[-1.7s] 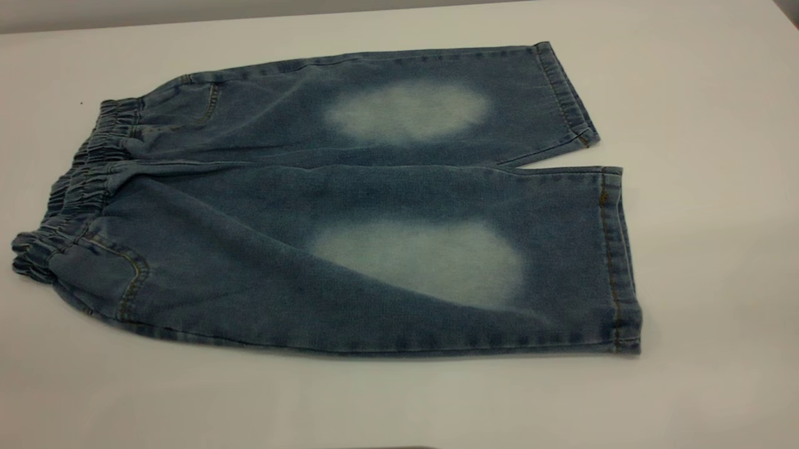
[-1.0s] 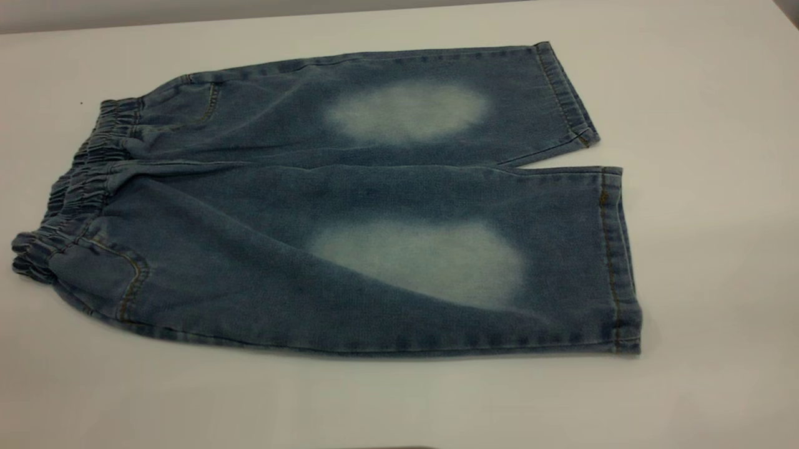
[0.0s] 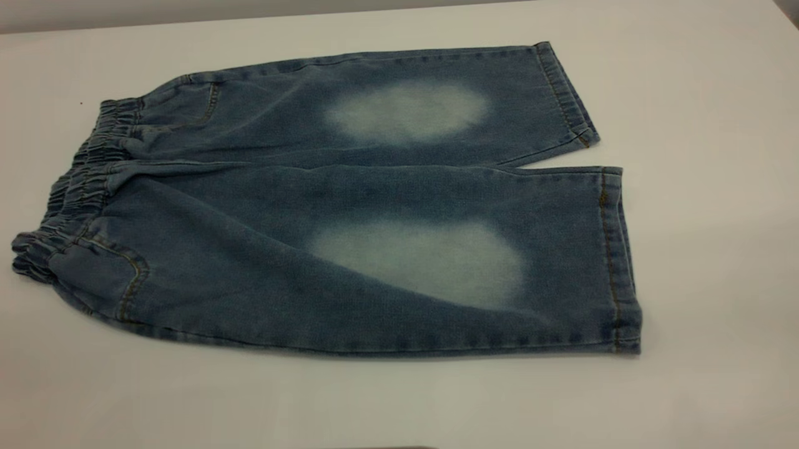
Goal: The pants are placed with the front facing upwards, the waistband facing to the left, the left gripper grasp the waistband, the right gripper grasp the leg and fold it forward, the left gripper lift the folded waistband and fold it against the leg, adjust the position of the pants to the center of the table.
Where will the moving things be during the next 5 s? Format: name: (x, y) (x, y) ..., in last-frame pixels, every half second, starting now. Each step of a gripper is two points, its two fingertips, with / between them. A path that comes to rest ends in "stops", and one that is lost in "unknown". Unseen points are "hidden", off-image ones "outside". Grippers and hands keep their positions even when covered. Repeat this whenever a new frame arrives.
blue denim pants: (342, 206) (342, 206) (342, 206) (342, 206) (342, 206) (343, 206) (345, 207) (370, 203) (395, 198) stops
left gripper: outside outside outside outside (25, 210)/(0, 229) (66, 253)/(7, 266) (65, 257)/(40, 266) (98, 254)/(87, 261) (131, 249)/(119, 256) stops
right gripper: outside outside (788, 132)/(798, 152) (669, 181)/(757, 203) (639, 203)/(723, 226) (634, 205)/(719, 230) (629, 259)/(715, 291) (623, 304)/(708, 338) (617, 322)/(700, 355) (612, 306)/(693, 342) (634, 319)/(667, 337)

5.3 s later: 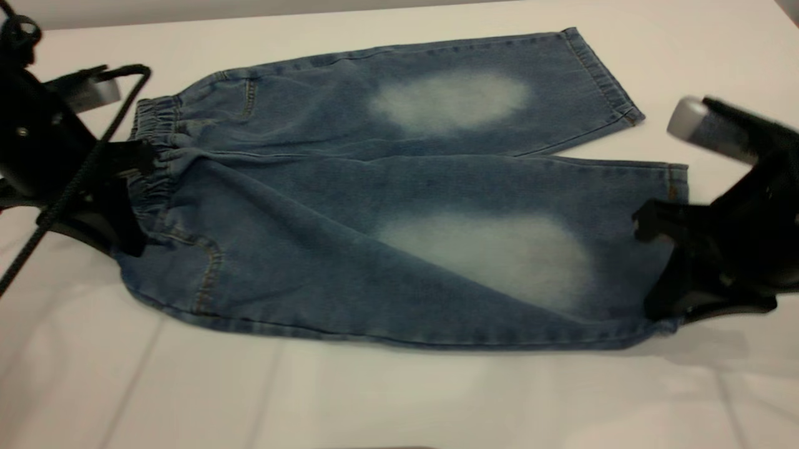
blue denim pants: (403, 196) (390, 191) (402, 150) (406, 129) (399, 109) (395, 99) (390, 84) (381, 79) stops
left gripper: (140, 252)/(127, 258) (152, 190)/(138, 193) (162, 116)/(150, 122) (190, 85)/(180, 92) (213, 55)/(203, 62) (221, 53)/(210, 60) (210, 34)/(200, 42) (198, 21)/(187, 32) (227, 10)/(185, 54) (202, 26)/(161, 71) (164, 64)/(119, 108)
right gripper: (649, 311)/(663, 321) (589, 241)/(603, 250) (573, 79)/(586, 85) (572, 29)/(583, 34) outside (571, 14)/(582, 20) (579, 10)/(589, 17) (586, 4)/(596, 13) (559, 0)/(581, 27) (514, 2)/(544, 29) (495, 41)/(534, 81)

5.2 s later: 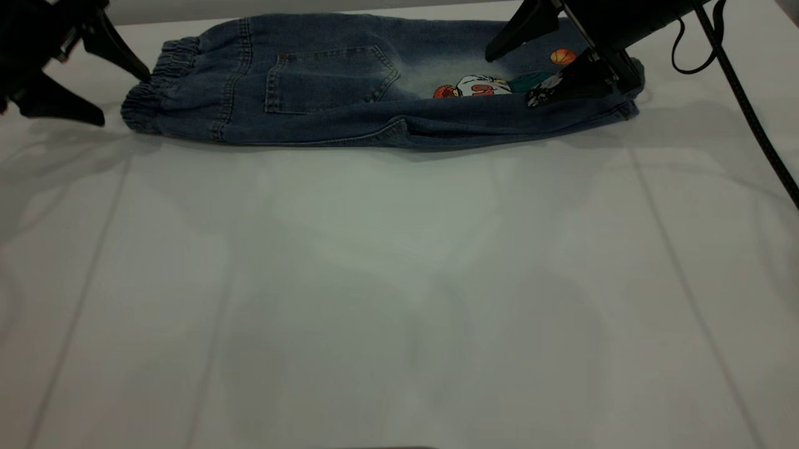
blue denim pants: (378, 82) (381, 81) (385, 80) (388, 79) (394, 83) (401, 87) (405, 93) (406, 102) (407, 111) (409, 116) (411, 122)
left gripper: (149, 79)/(102, 122) (158, 83)/(123, 121) (167, 87)/(144, 120) (175, 91)/(161, 120) outside outside outside outside outside outside outside
right gripper: (488, 56)/(529, 101) (489, 56)/(530, 101) (490, 55)/(531, 100) (481, 59)/(523, 102) (433, 80)/(477, 116) (385, 101)/(432, 129) (369, 115)/(418, 135) (403, 118)/(451, 131) (431, 121)/(479, 127) outside outside

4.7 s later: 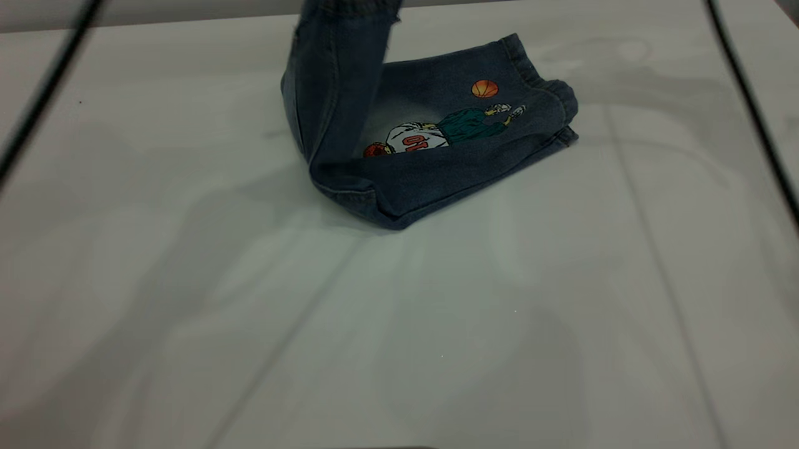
blue denim pants: (409, 118) (413, 125) (420, 130) (422, 131) (421, 133) (417, 141) (412, 150) stops
right gripper: outside outside outside (428, 37)/(487, 26) (439, 139)/(494, 112) (415, 179)/(478, 163) (385, 165)/(460, 166) (393, 64)/(468, 60) outside outside outside

